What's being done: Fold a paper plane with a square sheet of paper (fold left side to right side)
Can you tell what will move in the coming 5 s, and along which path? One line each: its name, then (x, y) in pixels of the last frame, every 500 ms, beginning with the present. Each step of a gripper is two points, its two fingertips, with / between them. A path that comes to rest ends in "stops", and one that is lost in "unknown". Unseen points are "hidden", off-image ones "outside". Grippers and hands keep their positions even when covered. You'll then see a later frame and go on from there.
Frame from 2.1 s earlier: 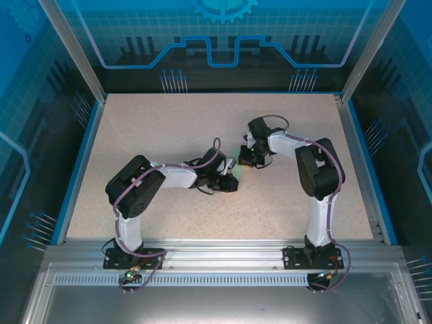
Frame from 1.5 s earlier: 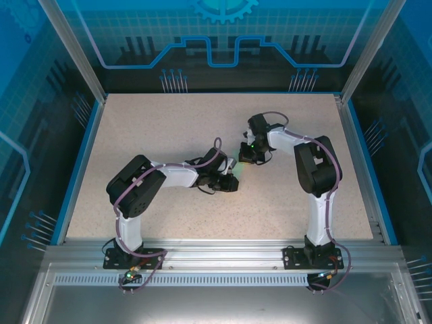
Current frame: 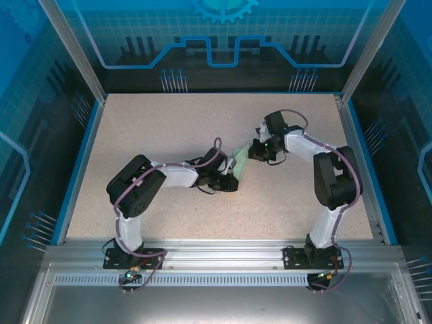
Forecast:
robot's left gripper: (233, 189)/(236, 189) (233, 189)/(236, 189) (233, 189)/(236, 189) (233, 189)/(236, 189) (233, 189)/(236, 190) (233, 189)/(236, 190) (233, 189)/(236, 190) (233, 188)/(238, 189) (212, 173)/(226, 175) (185, 172)/(204, 172) (183, 172)/(202, 171)
robot's right gripper: (249, 158)/(250, 158) (236, 172)/(237, 172) (237, 171)/(237, 172) (239, 166)/(240, 166) (242, 161)/(243, 162) (244, 158)/(245, 158) (248, 152)/(249, 152) (259, 139)/(262, 141) (252, 148)/(265, 152) (235, 168)/(250, 170) (241, 168)/(241, 168)

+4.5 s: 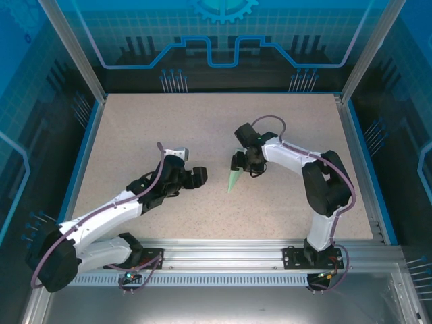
green folded paper plane: (239, 167) (237, 172) (234, 177) (233, 179) (233, 179) (233, 180) (234, 180) (237, 178) (244, 155) (247, 144) (246, 146)
robot's left gripper: (185, 172)/(203, 171) (183, 172)/(202, 171) (178, 173)/(198, 172) (173, 173)/(196, 172) (172, 172)/(195, 171) (167, 175)/(190, 174) (166, 175)/(189, 174) (166, 175)/(189, 174) (166, 175)/(189, 174) (167, 177)/(190, 176) (168, 178)/(191, 177)
robot's right gripper: (236, 169)/(250, 171) (240, 167)/(240, 167) (240, 180)/(240, 180) (238, 174)/(252, 173) (223, 187)/(238, 181) (224, 192)/(238, 185) (228, 190)/(238, 184) (234, 187)/(238, 185) (249, 165)/(250, 165) (243, 150)/(245, 150) (241, 152)/(246, 152)

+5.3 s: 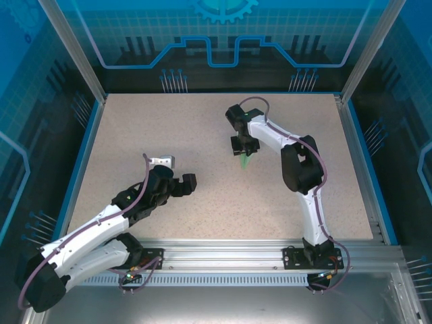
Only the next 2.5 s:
robot's left gripper: (168, 178)/(191, 177) (169, 178)/(192, 177) (165, 167)/(190, 167) (128, 161)/(152, 154) (133, 161)/(157, 158) (139, 154)/(161, 153)
robot's right gripper: (239, 154)/(248, 152) (240, 147)/(253, 145) (271, 144)/(297, 145) (290, 161)/(314, 162) (278, 155)/(301, 152) (278, 152)/(300, 149)

